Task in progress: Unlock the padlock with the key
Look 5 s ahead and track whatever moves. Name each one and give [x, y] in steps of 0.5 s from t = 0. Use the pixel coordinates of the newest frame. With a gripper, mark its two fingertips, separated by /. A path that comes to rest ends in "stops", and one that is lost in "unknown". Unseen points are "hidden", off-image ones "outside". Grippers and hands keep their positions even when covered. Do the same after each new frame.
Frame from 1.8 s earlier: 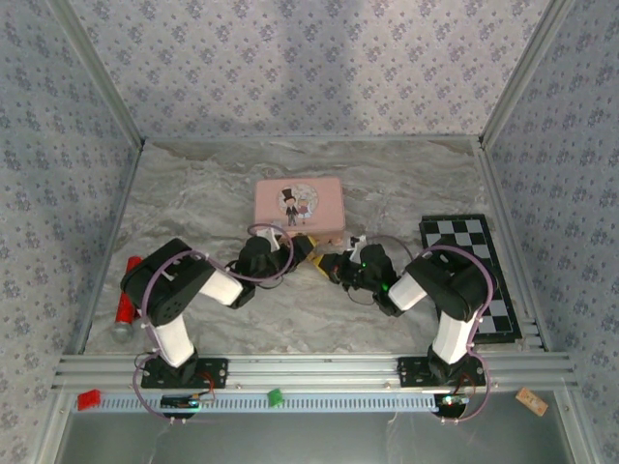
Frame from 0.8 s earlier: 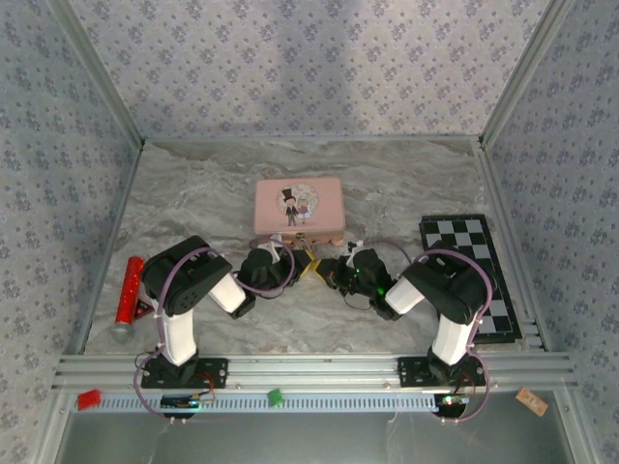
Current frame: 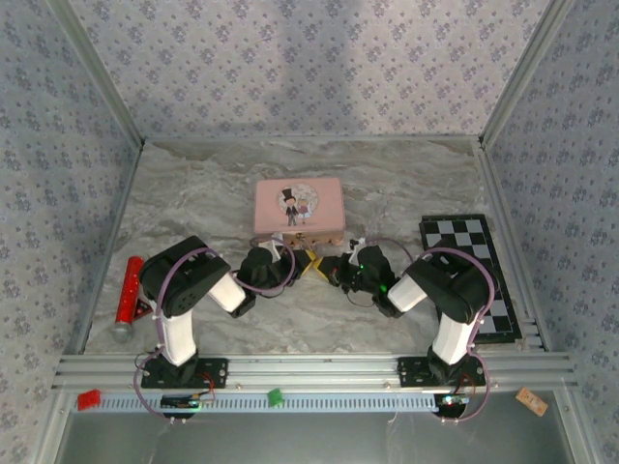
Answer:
robot's right gripper: [316, 264]/[316, 264] [315, 260]/[315, 261] [315, 257]/[315, 257] [318, 253]/[320, 258] [320, 258]/[323, 262] [314, 262]/[325, 254] [308, 285]/[316, 273] [306, 272]/[312, 264] [309, 270]/[314, 264] [309, 266]/[311, 263] [310, 263]/[310, 263]

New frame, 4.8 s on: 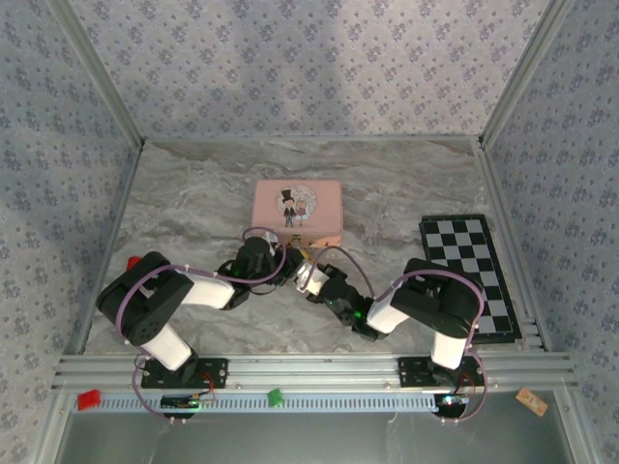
pink cartoon box: [298, 213] [298, 212] [298, 211] [298, 211] [298, 212] [298, 212] [299, 211] [303, 210] [307, 209] stops
brass padlock: [305, 255] [307, 253] [309, 251] [312, 251] [314, 252] [312, 253] [309, 255] [311, 255] [314, 254] stops
robot's left gripper: [305, 259]/[306, 257] [307, 256]/[308, 254] [307, 256]/[309, 253] [295, 250]/[302, 241] [243, 237]/[260, 225] [229, 234]/[250, 223] [233, 228]/[255, 219] [245, 228]/[266, 220] [263, 233]/[281, 227] [272, 237]/[290, 231] [275, 241]/[292, 235]
robot's right gripper: [310, 264]/[310, 263] [312, 260]/[312, 260] [313, 260]/[313, 260] [324, 262]/[325, 262] [323, 263]/[323, 263] [321, 265]/[324, 266] [320, 265]/[331, 267] [327, 261]/[347, 263] [324, 253]/[341, 252] [326, 249]/[340, 249] [320, 245]/[329, 248]

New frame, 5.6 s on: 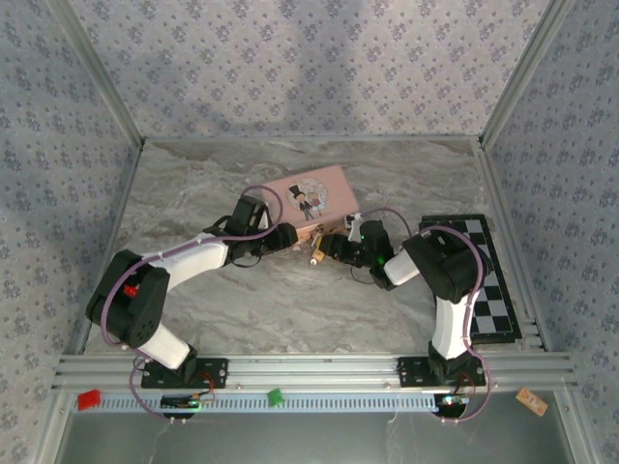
brass padlock: [318, 248] [318, 247] [316, 246] [319, 244] [323, 239] [327, 234] [337, 235] [349, 240] [362, 245] [375, 257] [387, 275]
small silver key: [313, 261] [313, 261] [309, 259] [310, 256] [311, 252] [315, 247] [325, 247] [340, 251] [355, 255] [369, 268] [383, 286]
robot's left gripper: [277, 244]/[294, 237] [277, 244]/[294, 237] [277, 244]/[294, 237] [276, 247]/[293, 240] [275, 248]/[292, 240] [273, 243]/[292, 235] [275, 229]/[292, 220] [275, 228]/[292, 219] [263, 228]/[283, 218] [224, 256]/[246, 246] [214, 262]/[236, 251]
robot's right gripper: [318, 242]/[323, 244] [318, 241]/[320, 242] [317, 240]/[317, 240] [322, 238]/[322, 238] [326, 235]/[326, 235] [331, 230]/[332, 230] [335, 229]/[335, 229] [344, 229]/[344, 229] [356, 233]/[356, 233] [384, 260]/[384, 260] [397, 280]/[397, 280]

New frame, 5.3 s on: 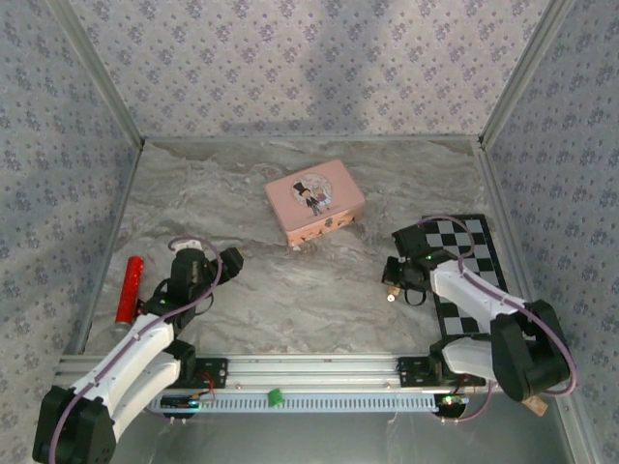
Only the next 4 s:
robot's left gripper: [214, 265]/[236, 253] [212, 264]/[234, 252] [211, 264]/[233, 251] [206, 260]/[231, 247] [173, 236]/[207, 222] [162, 244]/[197, 236] [180, 227]/[215, 229] [173, 224]/[206, 221] [175, 223]/[207, 221]
robot's right gripper: [393, 277]/[393, 277] [386, 275]/[386, 275] [383, 274]/[388, 276] [383, 258]/[396, 261] [412, 221]/[441, 225] [433, 233]/[461, 240] [421, 224]/[452, 227] [413, 220]/[443, 220] [412, 222]/[445, 223]

